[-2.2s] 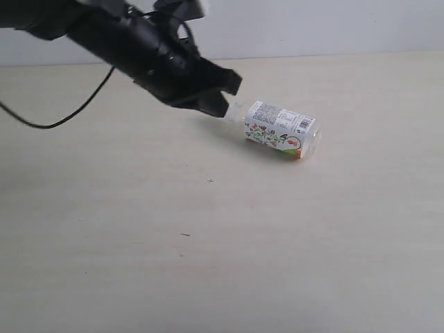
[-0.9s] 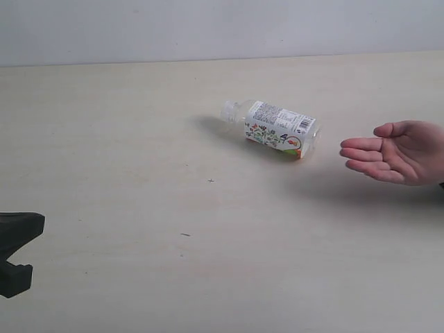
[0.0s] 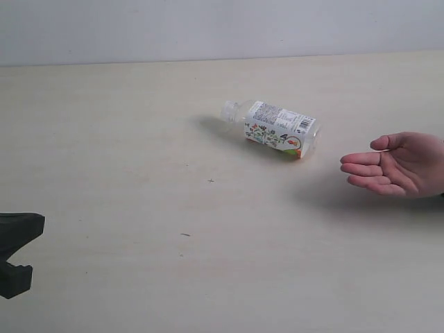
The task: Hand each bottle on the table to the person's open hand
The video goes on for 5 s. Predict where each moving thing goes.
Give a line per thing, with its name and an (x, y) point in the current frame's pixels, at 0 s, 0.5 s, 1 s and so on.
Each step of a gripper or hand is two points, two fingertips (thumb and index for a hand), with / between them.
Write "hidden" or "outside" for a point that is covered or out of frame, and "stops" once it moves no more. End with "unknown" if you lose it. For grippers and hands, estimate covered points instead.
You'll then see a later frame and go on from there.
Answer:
clear plastic bottle with white label: (273, 129) (273, 129) (273, 129) (273, 129) (273, 130) (280, 117) (320, 55) (372, 88) (414, 118) (418, 132) (411, 155)
person's hand: (372, 145)/(341, 160) (374, 140)/(344, 154) (373, 145)/(344, 160) (370, 146)/(342, 163) (369, 149)/(341, 166) (370, 149)/(341, 166) (369, 146)/(338, 163) (369, 143)/(340, 158) (371, 140)/(343, 153) (376, 139)/(350, 151) (379, 138)/(351, 150)
robot's right gripper: outside (278, 30)/(278, 30) (205, 83)/(231, 51) (206, 124)/(231, 87) (209, 144)/(232, 109) (211, 136)/(231, 116) (237, 32)/(271, 11) (302, 18)/outside (344, 118)/(388, 96) (347, 109)/(391, 89) (339, 133)/(380, 118)

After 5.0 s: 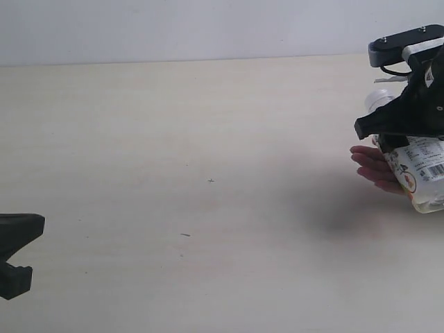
person's hand: (379, 138)/(351, 150) (377, 137)/(348, 148) (390, 134)/(355, 147) (409, 130)/(367, 142) outside outside outside outside outside outside outside
robot's right gripper: (339, 133)/(380, 118) (326, 134)/(374, 117) (310, 86)/(380, 56) (396, 10)/(399, 9) (410, 28)/(410, 28) (410, 28)/(410, 28) (410, 28)/(410, 28) outside outside outside outside

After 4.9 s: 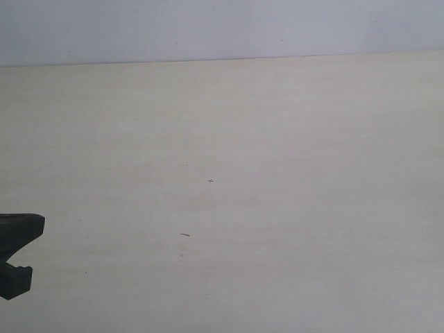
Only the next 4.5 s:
robot's left gripper: (44, 223)/(44, 223) (44, 223)/(44, 223) (44, 223)/(44, 223) (44, 223)/(44, 223) outside outside outside outside outside outside

